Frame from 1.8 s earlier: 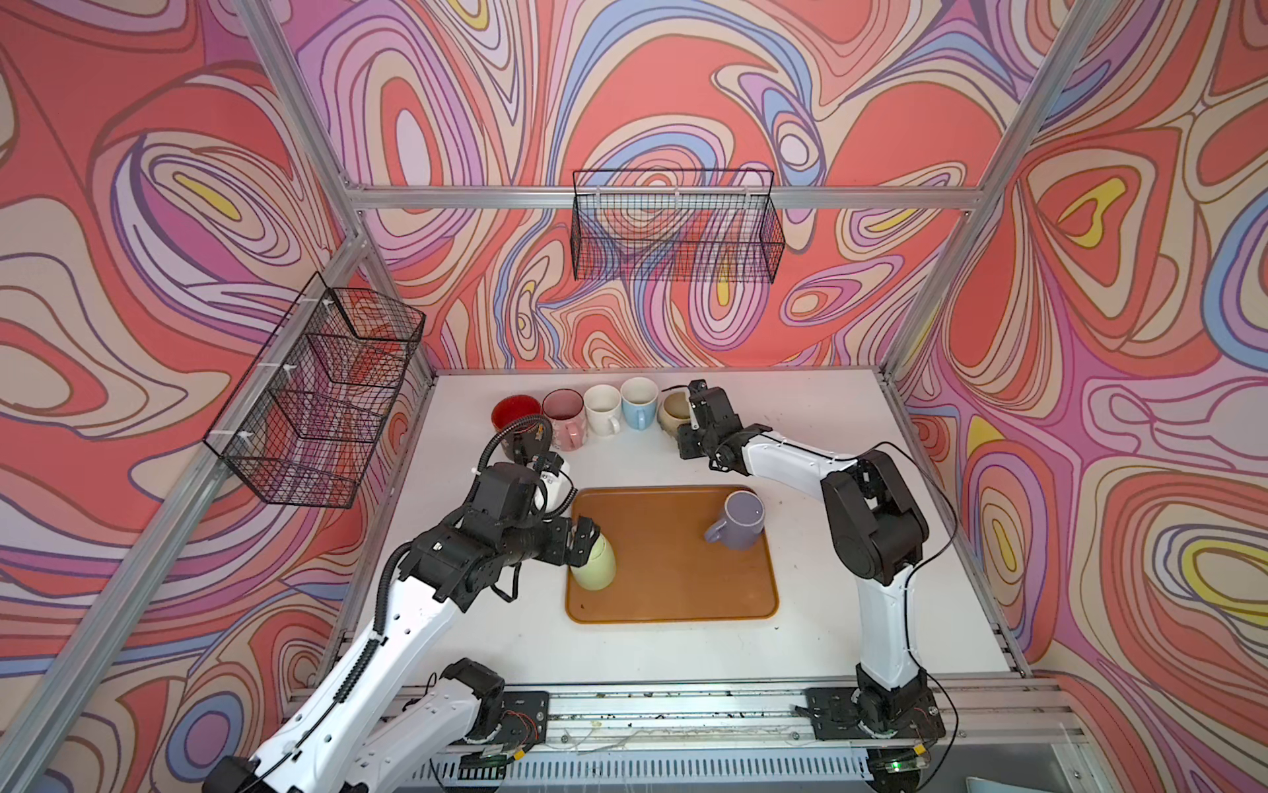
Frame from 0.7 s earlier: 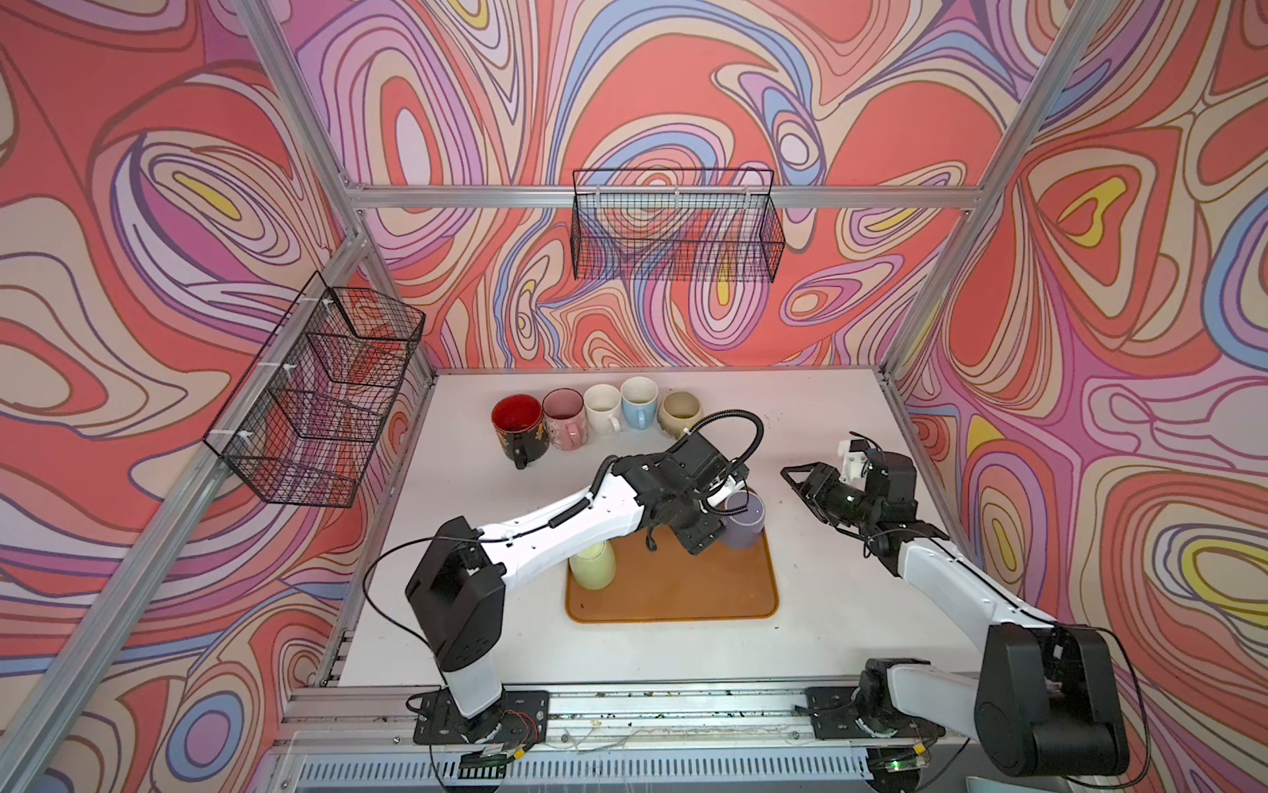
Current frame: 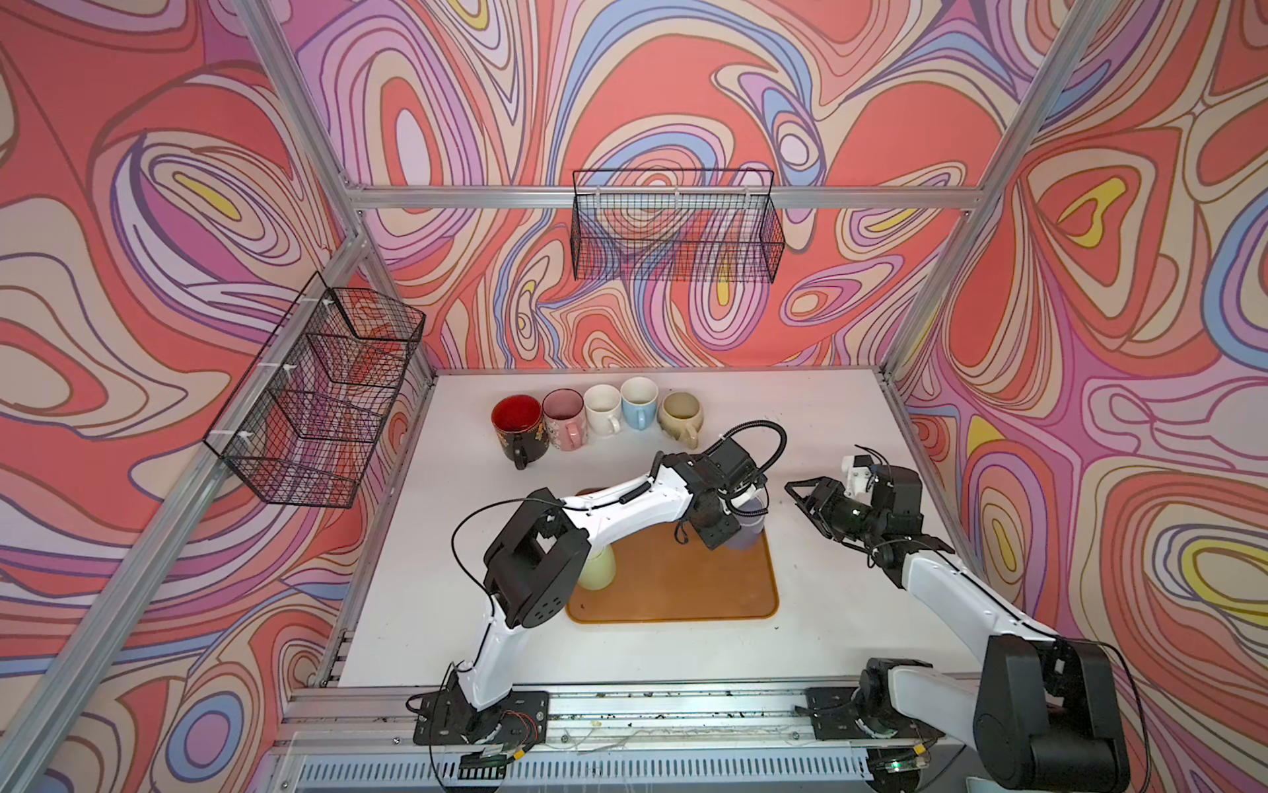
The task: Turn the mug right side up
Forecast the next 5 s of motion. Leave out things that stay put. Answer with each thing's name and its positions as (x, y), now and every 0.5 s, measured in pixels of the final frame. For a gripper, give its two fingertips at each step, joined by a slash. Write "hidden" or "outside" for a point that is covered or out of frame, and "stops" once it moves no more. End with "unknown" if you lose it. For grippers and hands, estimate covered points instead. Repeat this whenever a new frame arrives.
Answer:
purple mug: (743, 519) (743, 519) (743, 519) (724, 509) (700, 473) (676, 433) (669, 419) (668, 414) (671, 417) (690, 415) (713, 410)
robot's left gripper: (709, 514)/(726, 538) (715, 519)/(724, 532) (718, 523)/(721, 527) (700, 519)/(705, 524) (662, 485)/(667, 487) (658, 458)/(661, 458) (660, 451)/(662, 450) (660, 447)/(663, 446) (654, 453)/(664, 451) (598, 464)/(638, 466) (547, 488)/(599, 484)
robot's right gripper: (787, 486)/(797, 501) (787, 486)/(797, 501) (789, 485)/(799, 500) (786, 481)/(795, 494) (759, 490)/(764, 498) (692, 490)/(692, 493) (682, 460)/(677, 460) (670, 444)/(667, 444) (668, 447)/(668, 448) (714, 431)/(716, 432) (741, 423)/(745, 423)

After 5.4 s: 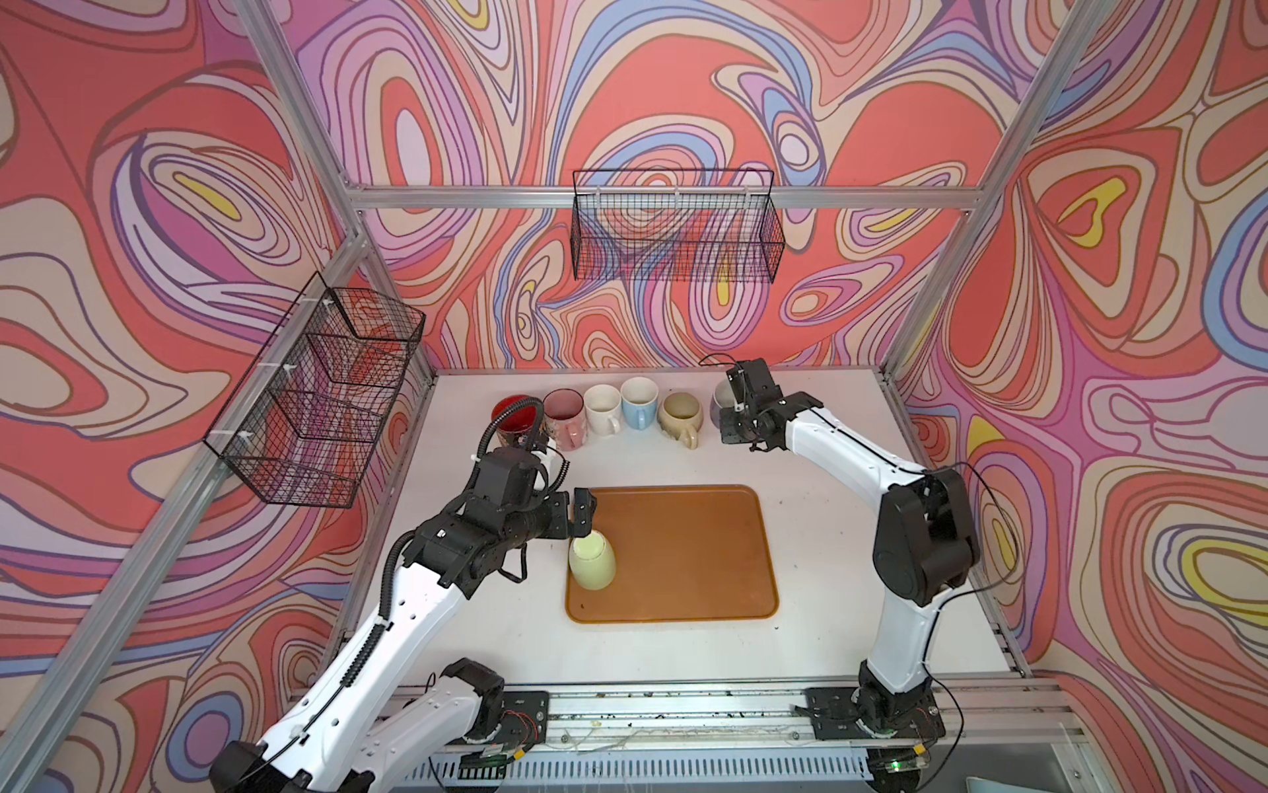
light green mug: (592, 561) (592, 561) (592, 561) (592, 561) (599, 561) (615, 564) (622, 573) stops
robot's left gripper: (542, 500)/(594, 502) (547, 518)/(596, 525) (563, 530)/(588, 533) (564, 545)/(572, 546) (570, 549)/(574, 549) (606, 531)/(608, 531) (644, 535)/(646, 536) (660, 526)/(662, 527) (625, 553)/(628, 554) (612, 606)/(615, 606) (629, 597)/(631, 598)
robot's right gripper: (735, 426)/(739, 426) (731, 430)/(735, 429) (727, 433)/(731, 433) (721, 431)/(734, 429) (730, 419)/(750, 418) (753, 426)/(775, 427) (766, 437)/(788, 439) (761, 443)/(784, 444) (680, 484)/(697, 481) (625, 515)/(637, 511) (631, 534)/(640, 530)

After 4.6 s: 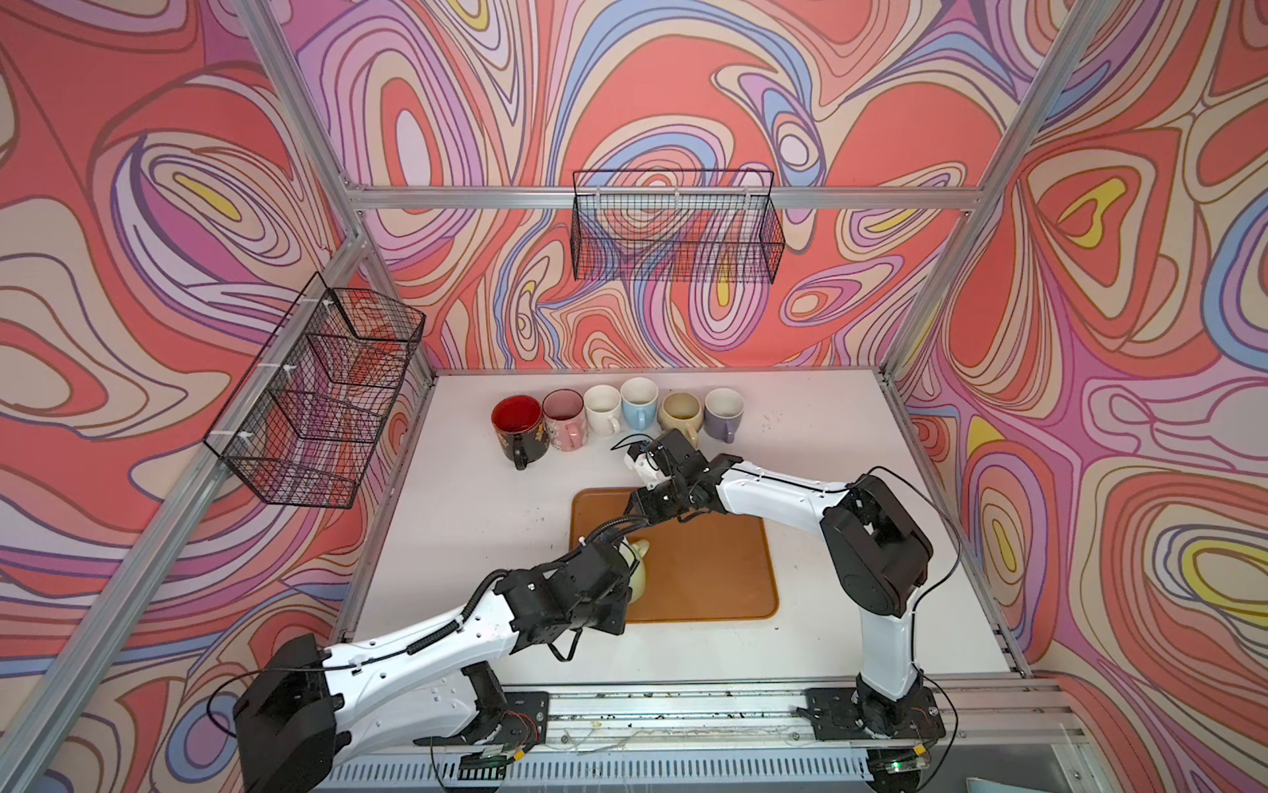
light green mug: (624, 573) (624, 571) (624, 563) (624, 552) (623, 549) (621, 546) (624, 539) (628, 541) (662, 494) (670, 499) (678, 505)
robot's left gripper: (622, 602)/(625, 603) (627, 598)/(630, 598) (614, 592)/(616, 592) (613, 575)/(615, 575) (591, 556)/(602, 557) (559, 559)/(585, 559) (554, 558)/(583, 559) (555, 555)/(594, 557) (601, 541)/(640, 547) (643, 546)/(669, 552) (618, 545)/(646, 551)
robot's right gripper: (625, 517)/(637, 513) (634, 537)/(643, 535) (643, 550)/(650, 547) (648, 555)/(657, 552) (649, 541)/(664, 533) (636, 563)/(653, 551) (637, 560)/(639, 558) (638, 565)/(641, 562) (668, 522)/(671, 520) (681, 499)/(682, 499) (676, 513)/(677, 513)

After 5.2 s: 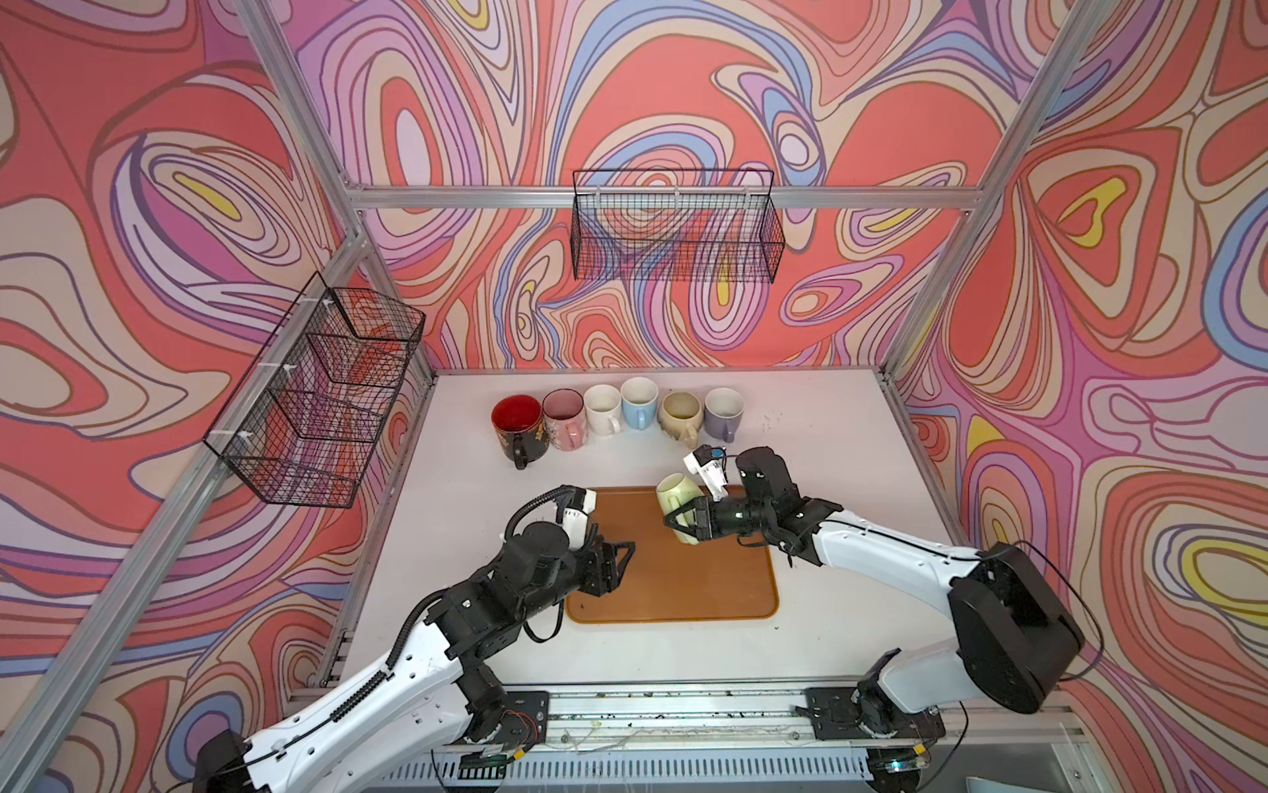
light green mug: (682, 508) (664, 518) (662, 525) (675, 524) (684, 521) (685, 521) (685, 521) hidden hidden hidden hidden
robot's left gripper: (604, 539)/(633, 546) (587, 546)/(618, 552) (583, 549)/(616, 555) (579, 547)/(613, 553) (579, 547)/(614, 553) (612, 527)/(647, 538) (655, 530)/(685, 543) (665, 534)/(691, 546) (668, 537)/(683, 543) (675, 540)/(681, 542) (664, 534)/(670, 537)
robot's right gripper: (665, 520)/(665, 520) (641, 530)/(642, 530) (651, 547)/(654, 544) (662, 542)/(670, 537) (675, 556)/(687, 552) (705, 529)/(724, 529) (754, 523)/(780, 530) (756, 525)/(783, 532) (755, 525)/(782, 531) (753, 526)/(779, 532) (737, 517)/(760, 521)

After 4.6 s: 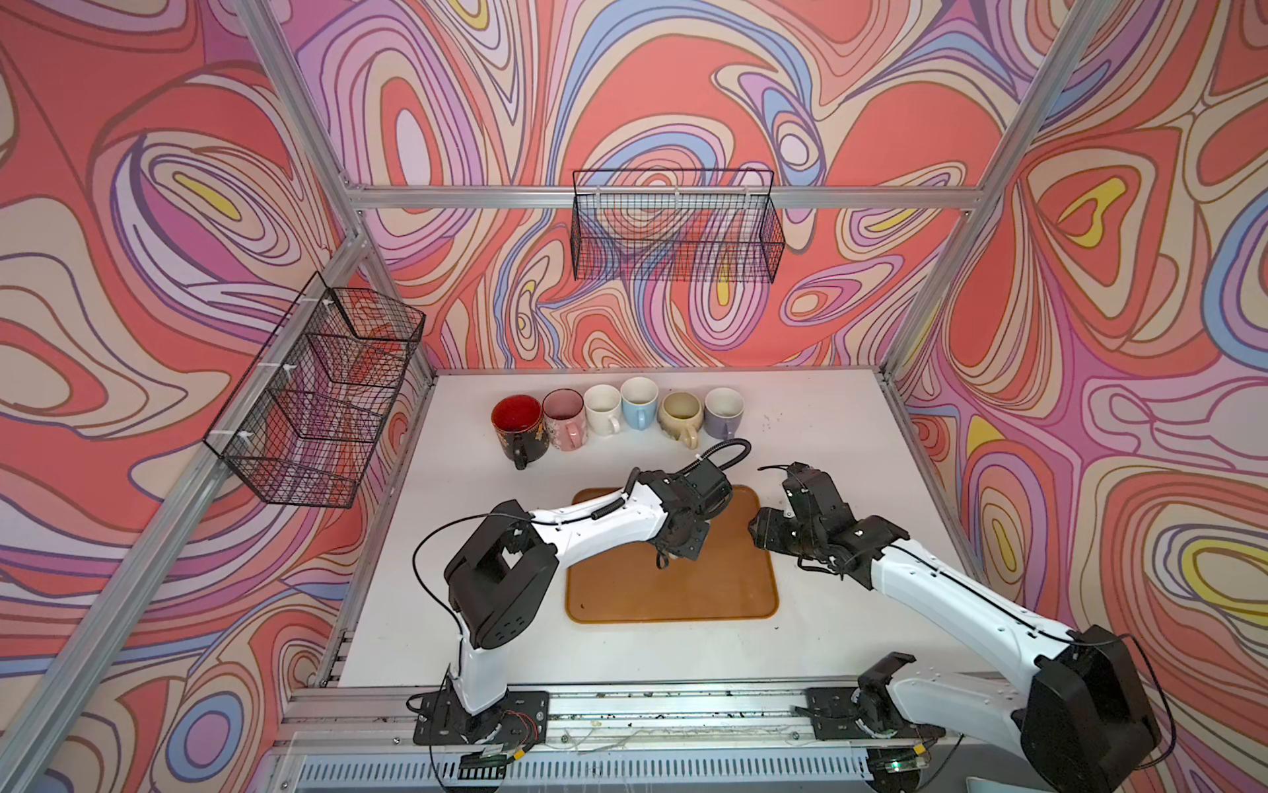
light green mug: hidden (680, 496) (684, 475) (692, 440) (703, 423) (705, 418) (699, 418) (693, 412) (731, 406) (760, 409) (774, 410)
robot's left gripper: (675, 539)/(681, 542) (662, 525)/(668, 528) (653, 495)/(659, 499) (682, 469)/(687, 472) (698, 450)/(701, 453) (699, 454)/(702, 457) (696, 455)/(698, 457) (692, 455)/(699, 462) (654, 464)/(686, 478) (583, 487)/(634, 492) (542, 509)/(597, 518)
robot's right gripper: (750, 527)/(776, 532) (731, 520)/(752, 522) (716, 519)/(727, 515) (705, 500)/(710, 490) (703, 475)/(704, 465) (703, 462)/(703, 456) (702, 453)/(702, 451) (702, 446)/(701, 444) (738, 437)/(738, 436) (777, 435)/(781, 436) (775, 424)/(780, 424)

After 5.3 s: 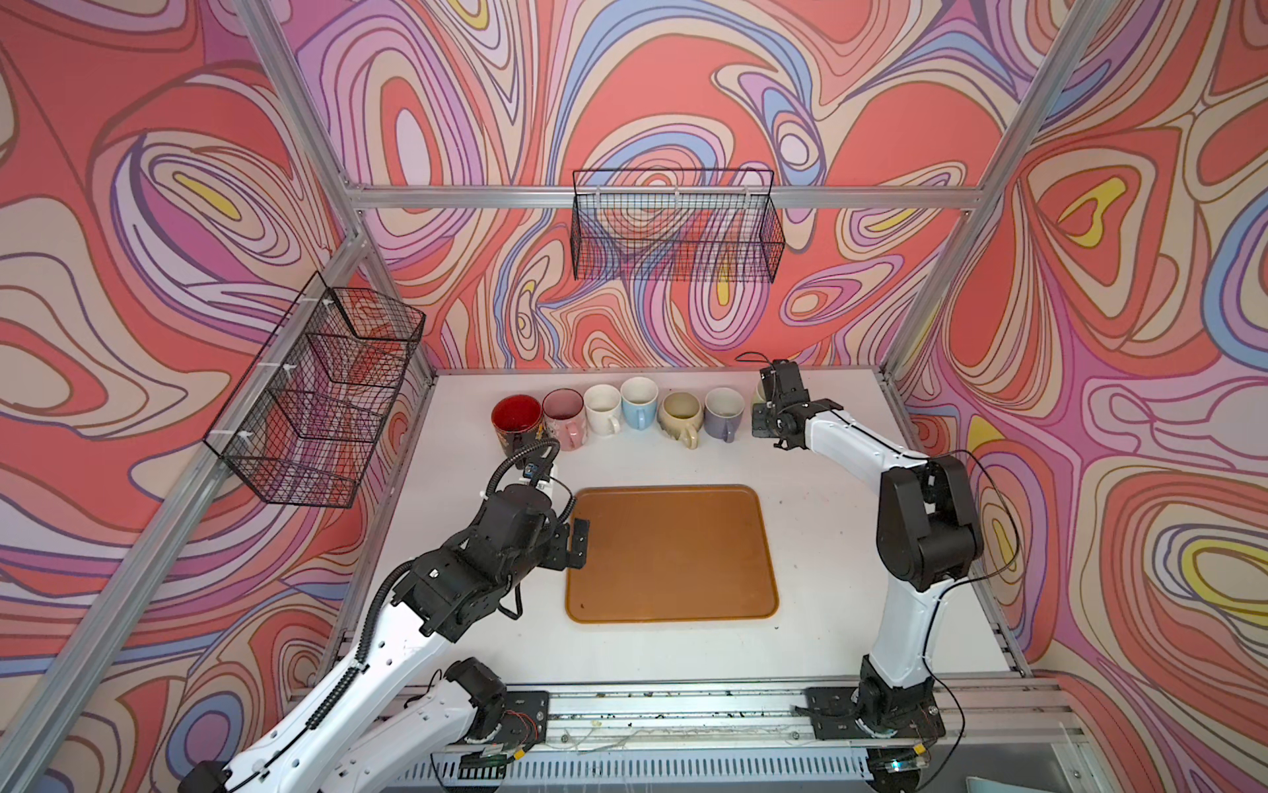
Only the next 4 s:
robot's left gripper: (532, 514)/(587, 524) (529, 513)/(585, 523) (528, 513)/(584, 522) (519, 500)/(577, 508) (505, 471)/(561, 470) (489, 488)/(537, 484) (486, 489)/(534, 488) (491, 481)/(538, 481) (491, 480)/(538, 480)
robot's right gripper: (769, 419)/(774, 419) (761, 426)/(766, 425) (761, 424)/(767, 424) (767, 414)/(785, 413) (809, 451)/(848, 458) (811, 475)/(859, 485) (801, 466)/(850, 471) (809, 443)/(855, 448) (802, 456)/(846, 459)

